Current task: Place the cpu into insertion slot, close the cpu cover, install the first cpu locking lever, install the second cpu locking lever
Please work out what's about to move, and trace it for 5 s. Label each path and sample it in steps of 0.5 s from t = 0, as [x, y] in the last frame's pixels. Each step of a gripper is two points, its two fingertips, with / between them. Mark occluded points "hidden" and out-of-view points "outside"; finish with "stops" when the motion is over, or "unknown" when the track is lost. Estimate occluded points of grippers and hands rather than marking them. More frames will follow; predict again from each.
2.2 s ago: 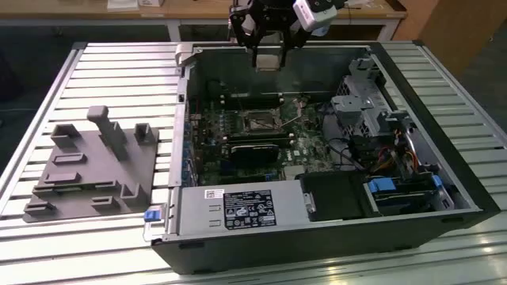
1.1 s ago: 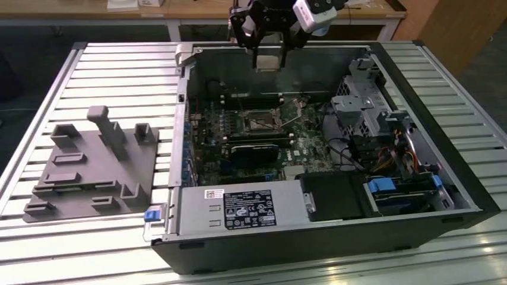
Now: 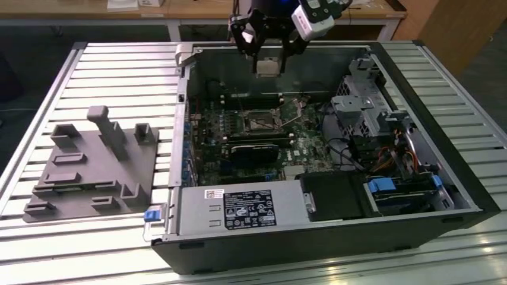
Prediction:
silver CPU chip: [268, 68] [268, 70] [268, 73] [268, 76] [267, 79] [267, 83] [267, 86] [266, 90] [266, 92] [265, 95] [265, 98]
gripper: [279, 77]/[257, 78] [279, 79]/[257, 80] [279, 81]/[257, 82] [279, 84]/[257, 85] [278, 88]/[257, 88] [278, 91]/[256, 92] [277, 94]/[256, 95] [277, 97]/[256, 98] [276, 99]/[256, 100] [275, 101]/[255, 102] [275, 104]/[255, 104]

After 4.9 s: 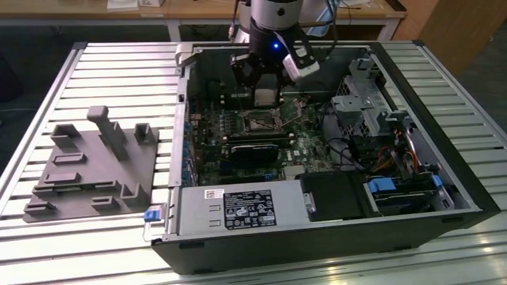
gripper: [275, 103]/[255, 104] [275, 105]/[255, 106] [274, 107]/[255, 108] [274, 109]/[254, 110] [273, 111]/[254, 111] [273, 111]/[254, 112] stops

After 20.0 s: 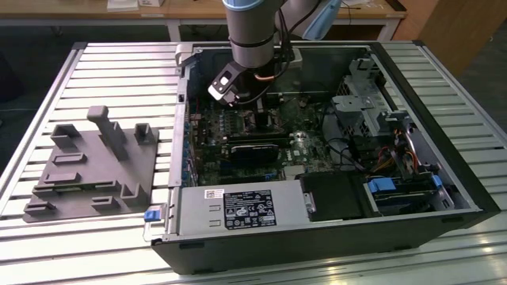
gripper: [262, 132]/[260, 118] [262, 133]/[259, 117] [262, 133]/[259, 117] [262, 131]/[260, 115] [262, 128]/[260, 112] [262, 128]/[260, 112] [262, 127]/[260, 113] [262, 125]/[261, 116] [261, 122]/[261, 119] stops

